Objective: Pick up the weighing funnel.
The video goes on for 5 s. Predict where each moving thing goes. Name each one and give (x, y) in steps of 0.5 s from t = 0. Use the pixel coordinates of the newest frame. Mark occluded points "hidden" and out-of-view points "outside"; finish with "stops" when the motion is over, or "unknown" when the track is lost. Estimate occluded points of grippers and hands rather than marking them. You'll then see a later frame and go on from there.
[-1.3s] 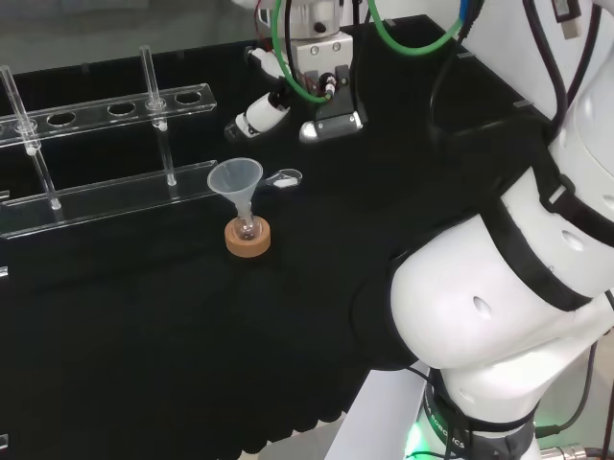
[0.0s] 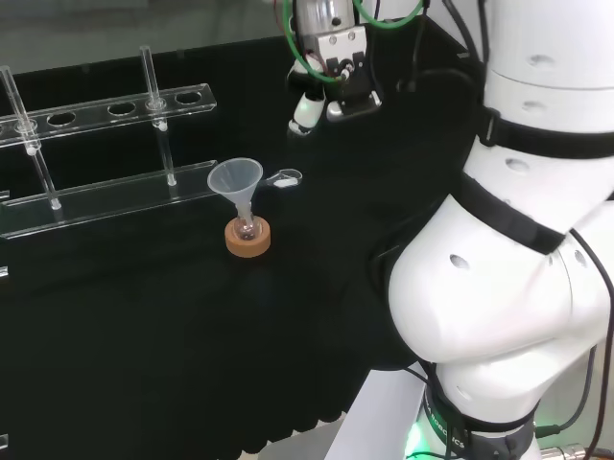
robot's hand: (303, 108) (297, 137) (291, 158) (293, 167) (294, 169) (291, 170) (290, 174) (289, 176) (293, 177) stops

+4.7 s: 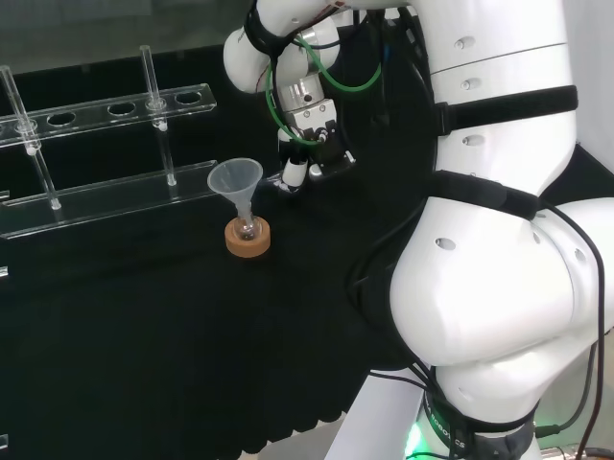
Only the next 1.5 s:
clear glass weighing funnel with white powder: (280, 180) (282, 168) (284, 156) (285, 147)
robot's hand: (290, 176) (294, 176) (298, 161) (303, 142)

